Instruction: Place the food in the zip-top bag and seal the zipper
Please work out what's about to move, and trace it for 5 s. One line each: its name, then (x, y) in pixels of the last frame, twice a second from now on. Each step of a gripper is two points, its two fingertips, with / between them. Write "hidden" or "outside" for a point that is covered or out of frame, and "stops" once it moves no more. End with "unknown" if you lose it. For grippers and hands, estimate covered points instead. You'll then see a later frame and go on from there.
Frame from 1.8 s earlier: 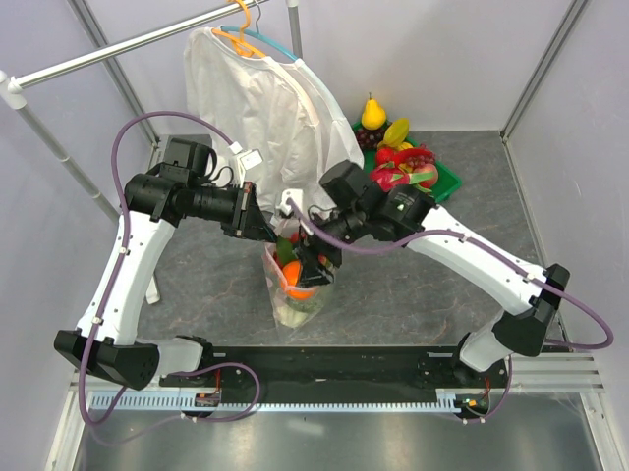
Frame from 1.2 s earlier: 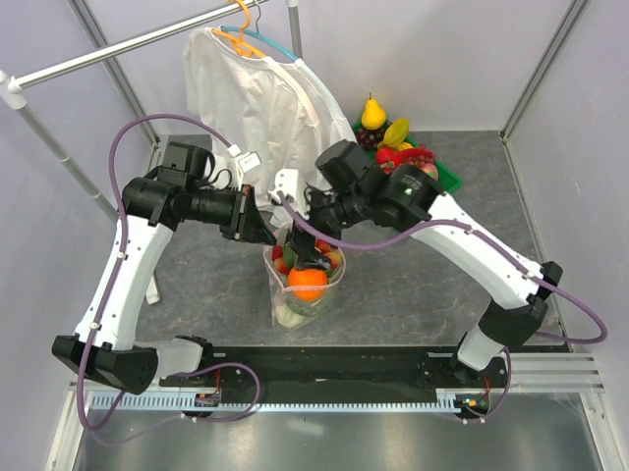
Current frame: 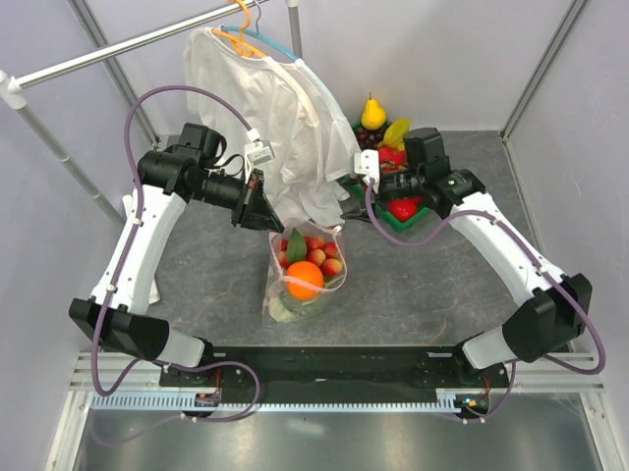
clear zip-top bag: (304, 272) (297, 269) (296, 269) (295, 269) (294, 268) (294, 266) (295, 264) (294, 266) (297, 267) (310, 273) (317, 277)
orange: (304, 280) (284, 287) (283, 287) (282, 287) (286, 286) (276, 279) (277, 275) (278, 278) (279, 278) (289, 281) (292, 281)
red lychee bunch with leaf: (312, 254) (307, 262) (306, 263) (305, 264) (306, 261) (308, 259) (311, 256) (311, 258) (316, 260) (328, 267) (335, 272)
green netted melon: (307, 298) (299, 291) (298, 291) (297, 291) (296, 291) (298, 290) (297, 288) (298, 290) (301, 290) (313, 293) (321, 294)
left gripper: (282, 233)/(284, 230) (281, 234)/(283, 231) (281, 234)/(283, 231) (280, 234)/(282, 231) (280, 234)/(282, 232) (276, 226)/(278, 223) (279, 222)/(281, 219) (280, 225)/(282, 222) (288, 232)/(292, 226) (315, 253)/(323, 236) (338, 256)/(347, 236)
right gripper: (342, 216)/(341, 184) (340, 251)/(336, 223) (340, 262)/(334, 231) (340, 272)/(331, 239) (328, 248)/(327, 242) (338, 247)/(337, 243) (339, 253)/(339, 239) (331, 254)/(332, 236) (331, 249)/(331, 244) (344, 253)/(344, 249) (350, 254)/(350, 250)

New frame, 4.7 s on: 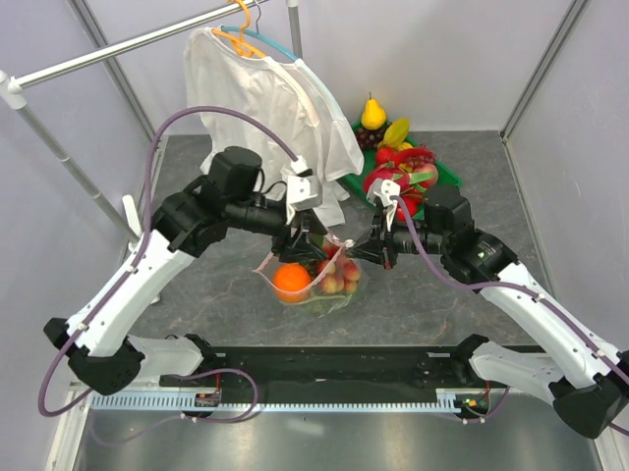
clear zip-top bag: (313, 275) (318, 278) (318, 277) (319, 275) (325, 272) (315, 275) (300, 279) (299, 281) (298, 283) (312, 284) (338, 283)
orange: (292, 282) (292, 280) (292, 277) (292, 274) (295, 266) (293, 263) (289, 262) (286, 268) (287, 272) (300, 273) (319, 269)
red lychee bunch with leaf: (332, 270) (335, 272) (336, 272) (339, 272) (344, 270) (339, 271) (329, 274) (327, 275) (327, 276) (340, 276) (364, 278)
green netted melon: (316, 293) (322, 294) (323, 294) (324, 294) (324, 292) (310, 292) (291, 293) (291, 297) (292, 300) (306, 302) (331, 301)
pale green cabbage: hidden hidden hidden (336, 301) (342, 300) (313, 298) (276, 296) (277, 300) (278, 303) (293, 304) (334, 307)
left gripper: (322, 259)/(332, 239) (342, 255)/(350, 237) (348, 250)/(351, 246) (328, 253)/(331, 249) (308, 253)/(311, 249) (305, 252)/(308, 248) (308, 252)/(312, 249) (304, 257)/(308, 254) (300, 262)/(303, 258) (280, 266)/(282, 262) (269, 272)/(262, 253)
right gripper: (348, 254)/(348, 250) (351, 254)/(351, 250) (352, 254)/(352, 251) (353, 256)/(353, 252) (363, 255)/(363, 251) (361, 256)/(364, 237) (349, 260)/(355, 223) (328, 260)/(330, 243) (322, 259)/(323, 254) (336, 262)/(337, 258) (353, 259)/(354, 254)

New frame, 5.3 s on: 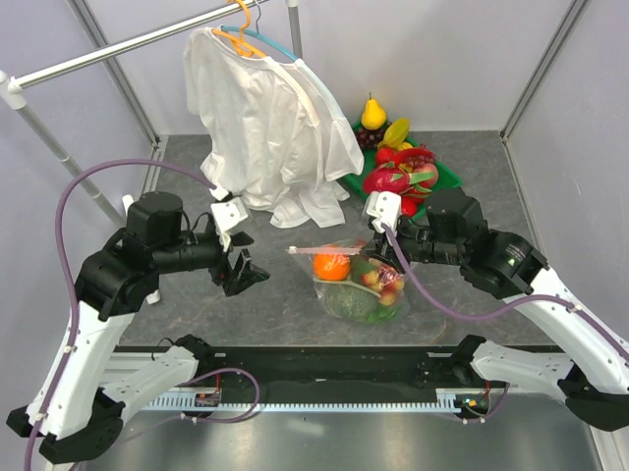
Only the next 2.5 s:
clear zip-top bag: (356, 282) (328, 241) (317, 218) (318, 265) (329, 285) (329, 286)
orange: (331, 265) (305, 220) (295, 205) (309, 285) (313, 316) (313, 319)
red lychee bunch with leaf: (381, 280) (348, 236) (338, 207) (335, 260) (347, 296) (349, 297)
green netted melon: (349, 298) (320, 256) (315, 230) (313, 261) (319, 277) (319, 278)
pale green cabbage: (366, 309) (336, 268) (329, 236) (315, 240) (327, 245) (328, 246)
left gripper: (269, 276)/(254, 240) (251, 228)/(252, 215) (250, 196)/(257, 190) (250, 212)/(254, 202) (259, 238)/(240, 192) (249, 252)/(240, 210)
right gripper: (362, 254)/(363, 249) (335, 210)/(335, 205) (321, 191)/(321, 186) (349, 288)/(347, 283) (348, 320)/(347, 306) (391, 260)/(391, 227)

